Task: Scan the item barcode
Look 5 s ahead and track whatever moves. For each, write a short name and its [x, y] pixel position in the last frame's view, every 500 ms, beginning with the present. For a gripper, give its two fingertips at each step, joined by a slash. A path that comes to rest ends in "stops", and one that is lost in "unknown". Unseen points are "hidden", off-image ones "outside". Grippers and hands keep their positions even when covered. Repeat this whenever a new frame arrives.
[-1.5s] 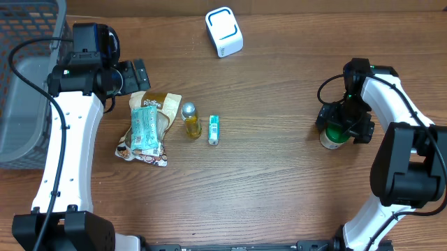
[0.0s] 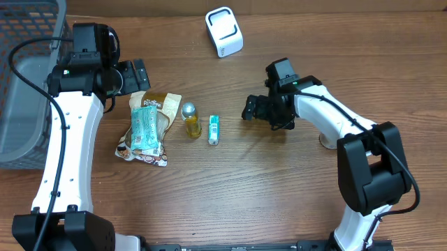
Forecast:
robot's right gripper: [245, 116]/[273, 123] [247, 115]/[276, 123] [247, 115]/[276, 123] [247, 115]/[276, 123] [247, 115]/[276, 123] [242, 110]/[270, 118] [246, 110]/[262, 115] [242, 106]/[259, 111] [223, 115]/[243, 118] [216, 118]/[238, 119] [213, 118]/[233, 118]

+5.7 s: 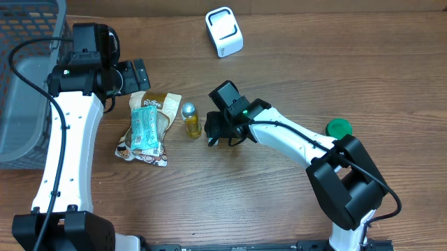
small teal tissue pack: [214, 130] [215, 130] [221, 131] [240, 132] [266, 132] [258, 136] [257, 137] [251, 138] [242, 139] stops
robot's right gripper: [208, 129]/[225, 129] [209, 130]/[224, 130] [218, 131]/[219, 131] [254, 128]/[254, 129] [266, 131]/[267, 131] [253, 133]/[265, 133] [240, 131]/[259, 131] [227, 128]/[246, 128] [243, 128]/[256, 130] [247, 134]/[258, 135] [240, 139]/[249, 141]

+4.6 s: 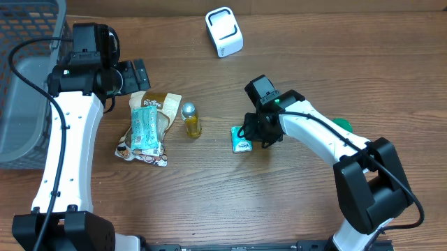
small teal tissue pack: [242, 139] [238, 139] [235, 139] [235, 139] [235, 139] [235, 138] [235, 138] [234, 138] [234, 138] [234, 138] [240, 125]
robot's right gripper: [247, 136]/[258, 137] [236, 140]/[245, 142] [233, 139]/[242, 141] [237, 140]/[245, 142] [238, 142]/[247, 144] [238, 142]/[247, 144] [239, 141]/[246, 143] [237, 140]/[244, 142] [237, 142]/[240, 143] [238, 142]/[239, 142] [244, 130]/[244, 130]

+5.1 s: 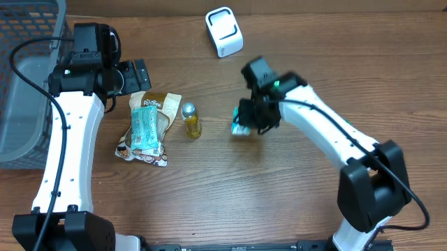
small teal tissue pack: [242, 121] [238, 80] [235, 39] [231, 6] [225, 14] [227, 22] [244, 52] [268, 98] [289, 135] [293, 135] [295, 135]
robot's right gripper: [248, 120]/[248, 120] [256, 34]/[256, 34] [242, 6]/[242, 6] [234, 9]/[234, 9] [229, 16]/[229, 16] [231, 24]/[231, 24] [251, 34]/[251, 34] [286, 112]/[286, 112] [288, 135]/[301, 134] [276, 113]/[304, 113] [206, 86]/[239, 88]

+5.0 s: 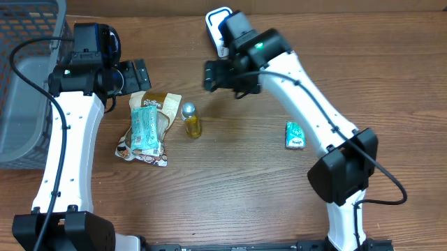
yellow bottle with silver cap: [191, 121] [191, 121] [192, 121] [204, 122] [218, 119] [228, 114] [230, 119] stops
robot's right gripper: [202, 87]/[234, 88] [168, 106]/[204, 99] [174, 109]/[204, 104] [192, 115]/[202, 112] [223, 106]/[234, 104] [224, 103]/[235, 102] [224, 109]/[237, 108] [219, 111]/[242, 109] [218, 112]/[246, 109] [211, 110]/[246, 107] [218, 110]/[244, 110]

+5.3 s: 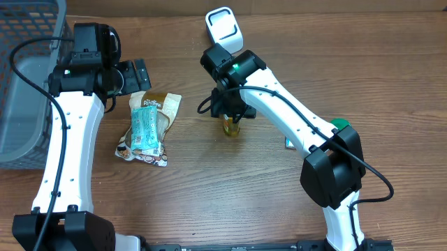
yellow bottle with silver cap: [231, 119] [231, 119] [231, 119] [231, 119] [232, 116] [235, 107] [230, 118] [224, 128] [222, 132] stops
robot's right gripper: [220, 114]/[242, 114] [222, 114]/[241, 115] [224, 115]/[241, 115] [226, 114]/[238, 114] [227, 114]/[238, 114] [233, 99]/[245, 100] [227, 122]/[235, 121] stops

